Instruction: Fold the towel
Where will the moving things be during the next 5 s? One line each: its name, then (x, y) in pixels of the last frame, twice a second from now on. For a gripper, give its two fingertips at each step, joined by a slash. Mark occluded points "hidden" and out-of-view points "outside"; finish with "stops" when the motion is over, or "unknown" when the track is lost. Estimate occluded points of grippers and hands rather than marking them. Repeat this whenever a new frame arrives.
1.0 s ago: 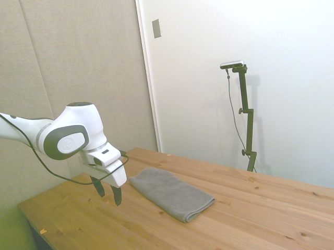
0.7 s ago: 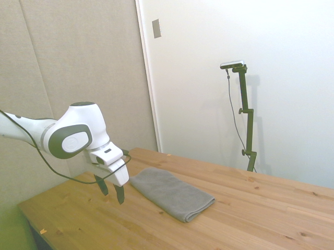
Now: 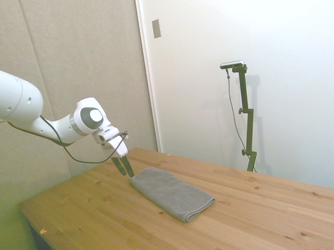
gray towel: (171, 193) (171, 193) (171, 193) (171, 193) (171, 193) (171, 193) (171, 193) (170, 193) (165, 192) (161, 191) (164, 191)
gripper: (132, 175)/(125, 174) (135, 165)/(130, 167) (139, 165)/(134, 168) (141, 171)/(136, 174) (147, 174)/(142, 176) (148, 175)/(142, 177) (145, 177)/(141, 179) (140, 180)/(138, 180) (131, 178)/(131, 178) (125, 173)/(125, 173) (147, 173)/(147, 173)

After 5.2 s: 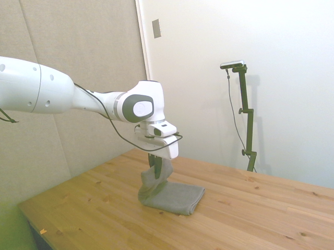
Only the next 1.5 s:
gray towel: (167, 192) (172, 190) (178, 195) (180, 196)
gripper: (156, 176)/(156, 176) (166, 171)/(166, 171) (184, 182)/(184, 182) (188, 187)/(186, 186)

